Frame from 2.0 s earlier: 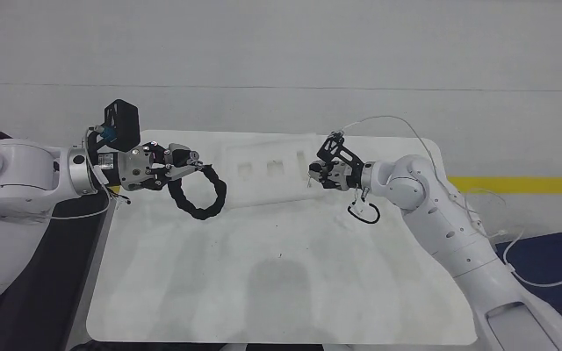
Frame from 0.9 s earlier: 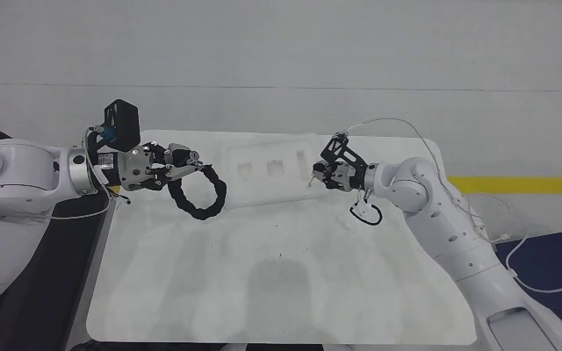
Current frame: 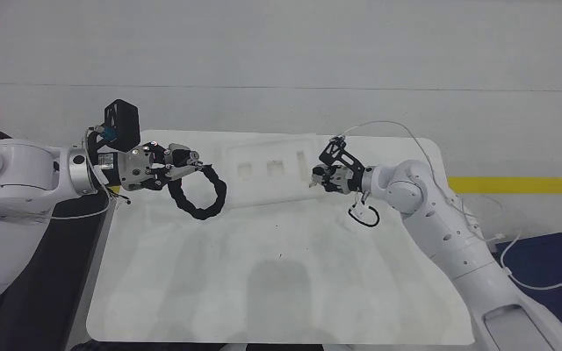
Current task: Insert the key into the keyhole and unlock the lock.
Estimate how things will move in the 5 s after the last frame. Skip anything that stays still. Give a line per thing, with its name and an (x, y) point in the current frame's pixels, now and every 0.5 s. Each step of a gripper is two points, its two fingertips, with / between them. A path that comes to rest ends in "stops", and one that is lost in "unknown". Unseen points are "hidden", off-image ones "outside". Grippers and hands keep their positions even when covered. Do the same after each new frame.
black fabric-covered chain lock: (197, 190) (197, 190) (197, 190) (197, 190) (197, 190) (197, 190) (197, 190) (197, 190) (197, 190) (203, 193) (228, 220)
small silver key: (312, 183) (312, 184) (312, 185) (310, 185) (309, 186) (312, 184) (310, 184) (306, 191) (305, 208) (308, 218) (317, 228)
robot's left gripper: (196, 160)/(196, 162) (196, 160)/(196, 162) (196, 160)/(196, 162) (196, 160)/(196, 162) (196, 160)/(196, 162) (196, 160)/(196, 162) (196, 160)/(196, 162) (196, 160)/(196, 162) (196, 160)/(196, 162) (198, 158)/(198, 160) (238, 201)/(238, 203)
robot's right gripper: (311, 177)/(312, 176) (303, 188)/(322, 166) (298, 194)/(325, 173) (307, 186)/(316, 180) (310, 185)/(310, 185) (312, 179)/(312, 179) (320, 179)/(320, 179) (306, 179)/(306, 179) (317, 210)/(317, 209) (317, 214)/(318, 213) (332, 219)/(332, 219)

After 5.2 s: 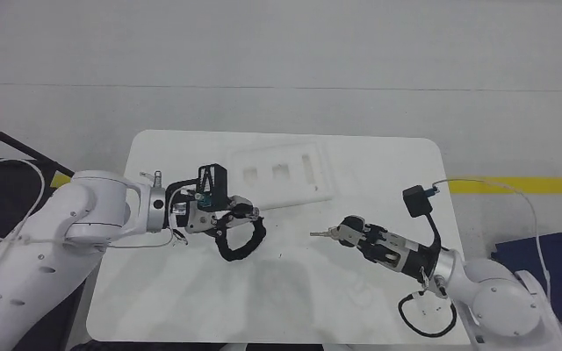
black fabric-covered chain lock: (241, 236) (257, 237) (264, 237) (265, 239) (270, 233) stops
small silver key: (323, 234) (320, 239) (317, 228) (319, 221) (321, 227) (318, 224) (316, 222) (316, 220) (317, 219) (315, 218) (311, 219)
robot's left gripper: (252, 212)/(252, 214) (283, 213)/(283, 215) (294, 217)/(294, 219) (296, 221)/(295, 223) (298, 212)/(298, 214) stops
robot's right gripper: (337, 228)/(337, 228) (333, 232)/(333, 232) (329, 223)/(329, 223) (331, 217)/(331, 217) (332, 223)/(333, 223) (329, 220)/(330, 220) (326, 219)/(326, 219) (326, 217)/(326, 217) (328, 216)/(328, 215) (325, 215)/(325, 215) (318, 216)/(318, 216)

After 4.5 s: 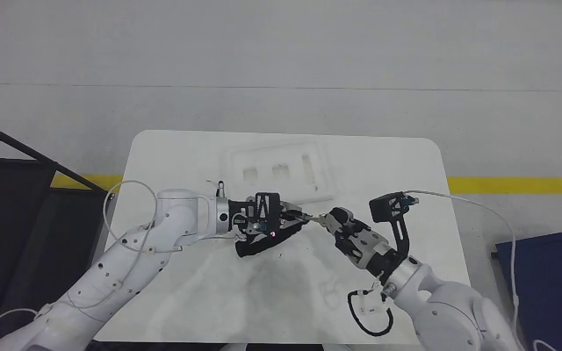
black fabric-covered chain lock: (271, 233) (271, 233) (267, 236) (261, 238) stops
small silver key: (315, 218) (311, 219) (307, 220) (305, 222) (301, 221) (304, 224) (307, 226) (309, 228) stops
robot's left gripper: (301, 212)/(301, 214) (301, 212)/(301, 214) (294, 212)/(294, 214) (287, 217)/(287, 219) (282, 216)/(282, 218) (289, 217)/(289, 219) (295, 216)/(294, 218) (291, 220)/(291, 222) (294, 227)/(293, 229) stops
robot's right gripper: (325, 215)/(325, 215) (318, 216)/(318, 216) (306, 226)/(340, 198) (313, 256)/(341, 196) (311, 256)/(340, 195) (309, 287)/(324, 217) (301, 295)/(313, 225) (314, 271)/(327, 204) (308, 243)/(311, 225) (309, 232)/(309, 231) (305, 230)/(305, 230)

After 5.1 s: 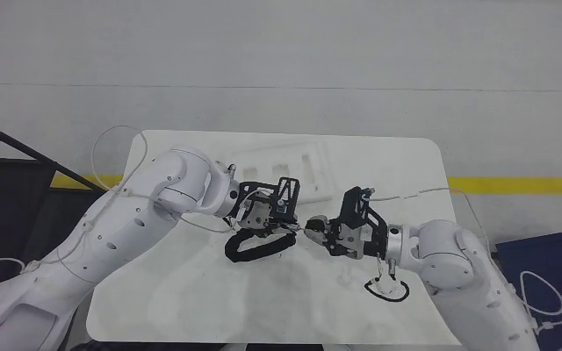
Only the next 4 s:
black fabric-covered chain lock: (261, 242) (269, 238) (277, 234) (282, 230) (281, 230) (277, 237) (274, 242) stops
small silver key: (307, 230) (307, 228) (307, 227) (302, 224) (293, 231) (289, 249) (292, 256) (294, 260) (294, 260)
robot's left gripper: (293, 225)/(292, 227) (294, 217)/(293, 219) (301, 223)/(301, 225) (295, 209)/(294, 212) (270, 234)/(270, 235) (275, 240)/(273, 253) (280, 171)/(273, 233) (260, 109)/(259, 183) unknown
robot's right gripper: (304, 231)/(304, 230) (320, 255)/(336, 203) (293, 251)/(314, 205) (314, 225)/(314, 225) (339, 230)/(339, 230) (337, 255)/(364, 209) (340, 259)/(358, 200) (351, 217)/(369, 156) unknown

